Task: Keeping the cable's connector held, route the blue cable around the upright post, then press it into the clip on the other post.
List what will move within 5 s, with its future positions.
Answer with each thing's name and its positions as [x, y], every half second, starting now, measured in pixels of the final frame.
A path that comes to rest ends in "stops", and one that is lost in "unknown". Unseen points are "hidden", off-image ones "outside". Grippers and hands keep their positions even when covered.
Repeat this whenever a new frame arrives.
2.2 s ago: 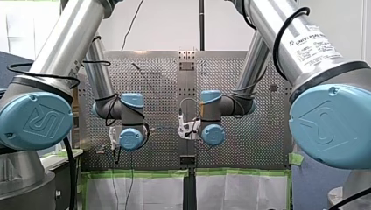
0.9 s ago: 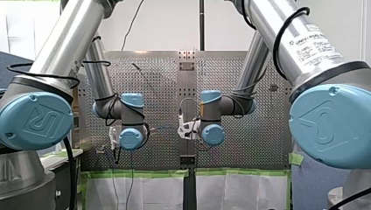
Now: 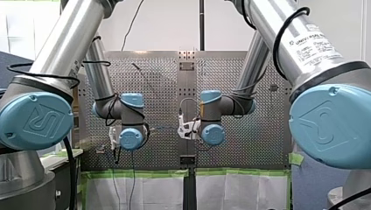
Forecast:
blue cable: [137, 150] [137, 150] [137, 150] [137, 150] [136, 150] [136, 152] [135, 153] [135, 155] [134, 150] [133, 144] [132, 136]
robot's left gripper: [146, 128] [146, 128] [146, 128] [146, 128] [146, 128] [143, 136] [143, 136] [143, 136] [143, 132] [145, 124] [141, 111]
robot's right gripper: [199, 124] [199, 124] [199, 124] [199, 124] [199, 124] [199, 124] [199, 126] [200, 140] [199, 136] [193, 120] [191, 99]

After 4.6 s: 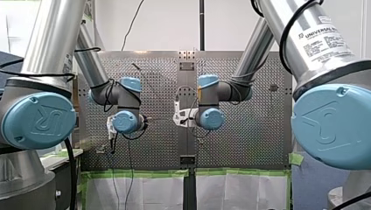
blue cable: [133, 143] [132, 135] [130, 128] [129, 122] [130, 119] [128, 116] [124, 114] [119, 113] [116, 113] stops
robot's left gripper: [145, 122] [140, 108] [135, 89] [135, 76] [134, 70] [131, 63] [128, 56] [121, 52] [119, 57] [120, 54] [120, 61]
robot's right gripper: [192, 115] [191, 99] [186, 97] [183, 89] [181, 81] [179, 70] [176, 59] [174, 58] [171, 58] [173, 52] [173, 53]

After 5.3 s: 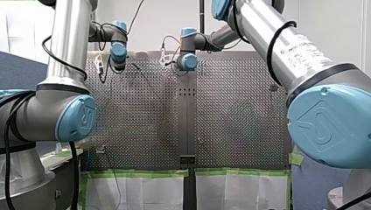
blue cable: [113, 116] [116, 122] [124, 126] [138, 129] [138, 129] [139, 127] [139, 125] [141, 123] [143, 123] [143, 122] [144, 120]
robot's left gripper: [121, 66] [125, 76] [126, 81] stops
robot's right gripper: [174, 61] [176, 79] [176, 92] [175, 103] [177, 121] [181, 143] [185, 158] [196, 177] [206, 182] [213, 171] [217, 160]

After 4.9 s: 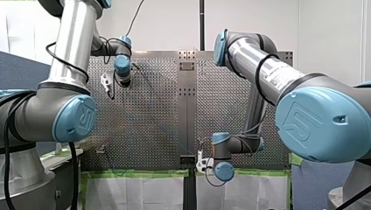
robot's left gripper: [127, 82] [127, 82] [127, 82] [129, 86] [126, 91] [123, 91] [121, 88] [118, 92] [117, 94] [119, 93] [125, 92]
robot's right gripper: [217, 162] [220, 161] [222, 153] stops

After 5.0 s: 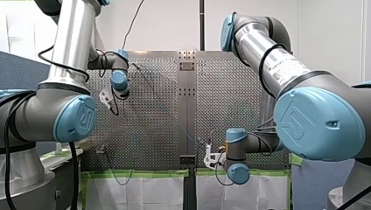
robot's left gripper: [125, 92] [126, 94] [125, 96] [124, 93] [123, 94] [123, 98] [124, 98] [127, 100] [127, 102] [128, 98] [128, 98]

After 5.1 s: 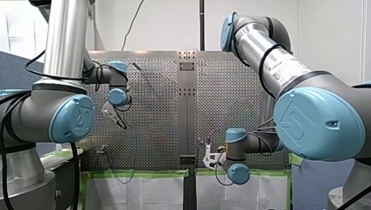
robot's left gripper: [127, 98] [126, 95] [127, 96] [126, 99] [125, 98] [124, 97] [119, 96] [117, 96] [122, 90] [122, 86] [123, 86]

